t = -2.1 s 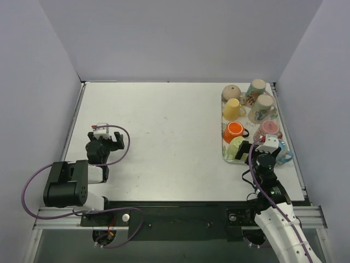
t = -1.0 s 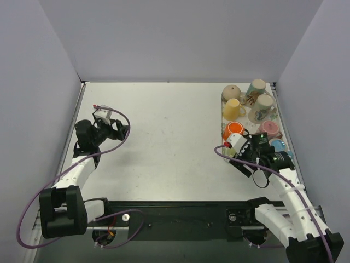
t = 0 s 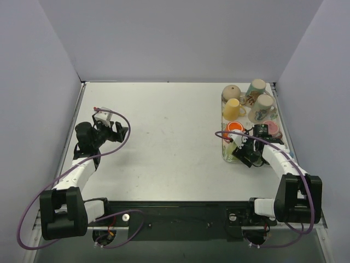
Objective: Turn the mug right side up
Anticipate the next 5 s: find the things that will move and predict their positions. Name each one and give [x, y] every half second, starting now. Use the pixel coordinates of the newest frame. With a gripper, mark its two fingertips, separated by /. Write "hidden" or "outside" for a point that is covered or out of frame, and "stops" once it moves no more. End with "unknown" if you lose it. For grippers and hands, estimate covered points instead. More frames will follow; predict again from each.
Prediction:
pale green mug: [235, 150] [232, 149] [228, 144] [214, 130] [173, 121] [170, 119] [167, 118] [160, 114] [134, 116] [114, 137] [110, 138]
robot's left gripper: [114, 123]/[128, 128] [117, 124]/[129, 129] [125, 124]/[135, 129] [135, 118]/[141, 122] [153, 113]/[152, 115] [158, 118]/[155, 117] [160, 124]/[159, 124] [157, 116]/[157, 115] [133, 122]/[134, 123] [114, 141]/[115, 142] [112, 142]/[113, 144]
robot's right gripper: [244, 162]/[249, 154] [244, 156]/[245, 155] [241, 154]/[242, 153] [225, 139]/[226, 138] [184, 131]/[185, 130] [180, 131]/[181, 129] [175, 129]/[176, 127] [177, 140]/[190, 126] [190, 141]/[206, 128] [197, 144]/[215, 133] [205, 141]/[223, 132]

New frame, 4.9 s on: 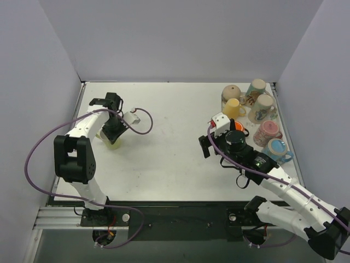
orange mug: [234, 133] [234, 133] [234, 133] [233, 132] [233, 131] [232, 130] [223, 121] [191, 112] [172, 117] [162, 114] [148, 120]
robot's left gripper: [112, 143]/[113, 144] [110, 135]/[118, 145] [126, 117]/[137, 128] [130, 118]/[141, 128] [131, 118]/[141, 127] [133, 118]/[143, 127] [143, 121]/[151, 129] [151, 117]/[153, 122] [160, 117]/[159, 123] [162, 120]/[162, 121] [155, 125]/[156, 125]
robot's right gripper: [201, 143]/[219, 132] [237, 136]/[253, 124] [249, 141]/[255, 126] [247, 140]/[250, 127] [244, 135]/[245, 132] [245, 133]/[246, 133] [239, 129]/[240, 128] [200, 122]/[201, 121] [181, 126]/[182, 125] [170, 126]/[171, 124] [194, 132]/[208, 120]

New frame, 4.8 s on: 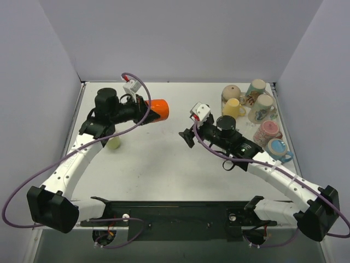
orange mug: [155, 111] [135, 138] stops
yellow mug: [232, 110] [232, 110] [232, 110] [232, 110] [232, 110] [232, 110] [231, 111] [232, 111] [236, 107] [228, 97] [196, 99]
robot's left gripper: [159, 115]/[160, 116] [140, 143]/[142, 144] [142, 143]/[144, 144] [140, 143]/[147, 147] [143, 118]/[152, 124] [149, 119]/[157, 125] [148, 118]/[157, 123] [148, 118]/[157, 123] [150, 117]/[158, 122] [153, 111]/[159, 113] [159, 109]/[160, 110]
robot's right gripper: [180, 132]/[192, 118] [205, 140]/[219, 128] [210, 142]/[224, 131] [228, 130]/[245, 123] [242, 110]/[253, 101] [239, 117]/[244, 107] [239, 117]/[241, 112] [239, 118]/[239, 117] [242, 120]/[242, 120] [231, 103]/[232, 103] [190, 109]/[191, 108]

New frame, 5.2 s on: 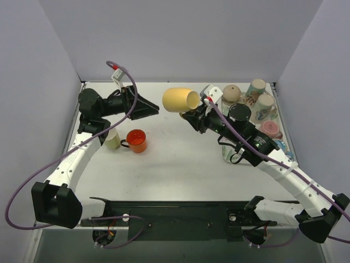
yellow mug: [180, 100] [171, 102] [162, 110] [155, 133] [153, 144] [155, 141] stops
robot's left gripper: [159, 108]/[158, 111] [162, 107]/[160, 110] [159, 109]/[158, 109] [162, 143]/[163, 143] [159, 144]/[161, 144] [159, 144]/[167, 144] [157, 138]/[165, 139] [145, 113]/[160, 117] [138, 111]/[152, 113] [135, 107]/[149, 109] [135, 108]/[150, 110]
robot's right gripper: [183, 114]/[184, 113] [171, 118]/[172, 117] [168, 119]/[178, 111] [200, 128]/[220, 122] [212, 131]/[233, 126] [217, 131]/[237, 127] [251, 125]/[272, 123] [239, 98]/[253, 90] [236, 102]/[246, 93] [234, 105]/[244, 96] [235, 106]/[239, 102]

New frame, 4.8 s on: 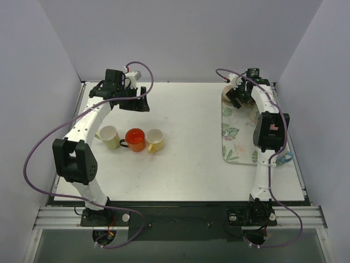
round beige mug: [231, 94] [231, 95] [231, 95] [231, 99] [219, 84] [184, 81] [154, 94] [143, 96] [117, 115] [75, 129] [76, 137]
robot's left gripper: [135, 108]/[149, 110] [137, 109]/[151, 111] [137, 110]/[151, 111] [137, 109]/[151, 110] [143, 107]/[155, 109] [137, 98]/[144, 99] [139, 93]/[141, 96] [143, 100]/[143, 100] [126, 113]/[127, 113] [85, 128]/[86, 128] [85, 138]/[85, 138]
robot's right gripper: [234, 105]/[242, 97] [234, 106]/[239, 102] [236, 102]/[238, 101] [236, 105]/[237, 105] [234, 95]/[235, 94] [185, 94]/[187, 93] [163, 108]/[165, 106] [149, 112]/[150, 111] [151, 118]/[167, 108] [169, 134]/[185, 122] [173, 134]/[189, 121]

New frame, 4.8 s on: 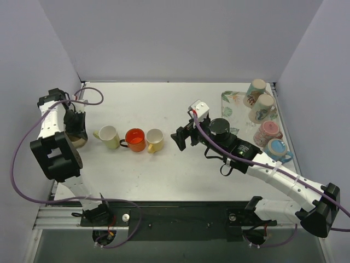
blue mug: [276, 151] [276, 151] [276, 151] [276, 151] [276, 151] [276, 151] [274, 151] [271, 150] [267, 149] [260, 147] [258, 142]
robot's left gripper: [86, 139]/[86, 139] [87, 139]/[87, 139] [81, 137]/[89, 137] [75, 119]/[85, 122] [147, 125]/[153, 135] [149, 121]/[156, 130] [144, 118]/[152, 126] [145, 117]/[153, 125] [146, 117]/[154, 125] [145, 119]/[153, 128] [150, 119]/[157, 128]
robot's right gripper: [172, 135]/[188, 122] [176, 134]/[193, 121] [219, 126]/[240, 116] [261, 137]/[283, 129] [270, 142]/[288, 130] [282, 156]/[294, 143] [286, 160]/[296, 146] [283, 161]/[291, 149] [280, 160]/[280, 159] [269, 158]/[270, 156] [264, 149]/[266, 148]

